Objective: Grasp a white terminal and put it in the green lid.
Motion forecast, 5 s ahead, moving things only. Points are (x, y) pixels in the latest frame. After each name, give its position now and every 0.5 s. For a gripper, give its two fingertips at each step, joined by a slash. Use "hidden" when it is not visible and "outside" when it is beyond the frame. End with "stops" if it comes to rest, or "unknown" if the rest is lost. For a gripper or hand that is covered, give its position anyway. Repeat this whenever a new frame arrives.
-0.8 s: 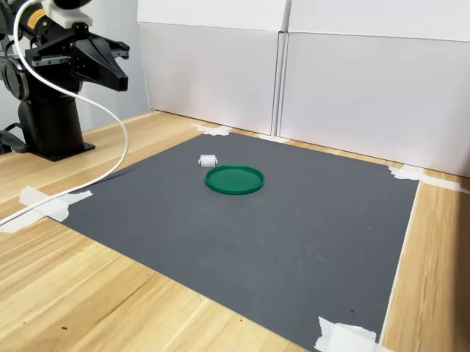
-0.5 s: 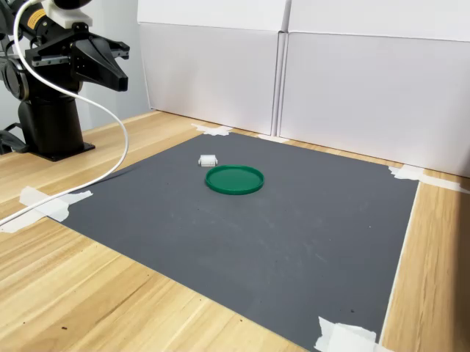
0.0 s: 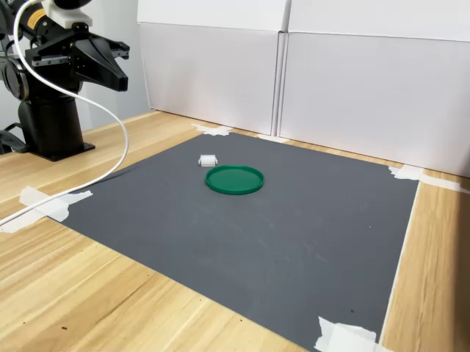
black robot gripper: (121, 90)/(126, 89) (130, 45)/(134, 44) (165, 43)/(172, 39) (192, 61)/(200, 55) (197, 80)/(209, 77) (202, 83)/(226, 79) (193, 88)/(225, 84) (180, 126)/(209, 130) (189, 144)/(217, 151) (191, 150)/(219, 158) (194, 156)/(219, 164)

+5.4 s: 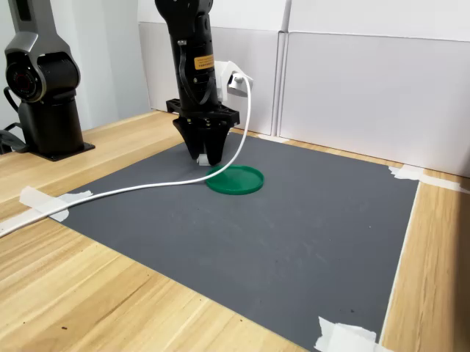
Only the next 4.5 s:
white terminal block: (206, 159) (206, 153) (226, 109) (234, 111) (235, 141) (235, 157) (234, 165) (234, 172) stops
black robot gripper: (196, 158)/(214, 164) (196, 152)/(214, 157) (217, 111)/(235, 112) (226, 112)/(243, 115) (227, 141)/(243, 146) (229, 151)/(245, 158) (232, 151)/(249, 157) (235, 150)/(253, 157) (251, 73)/(267, 66) outside

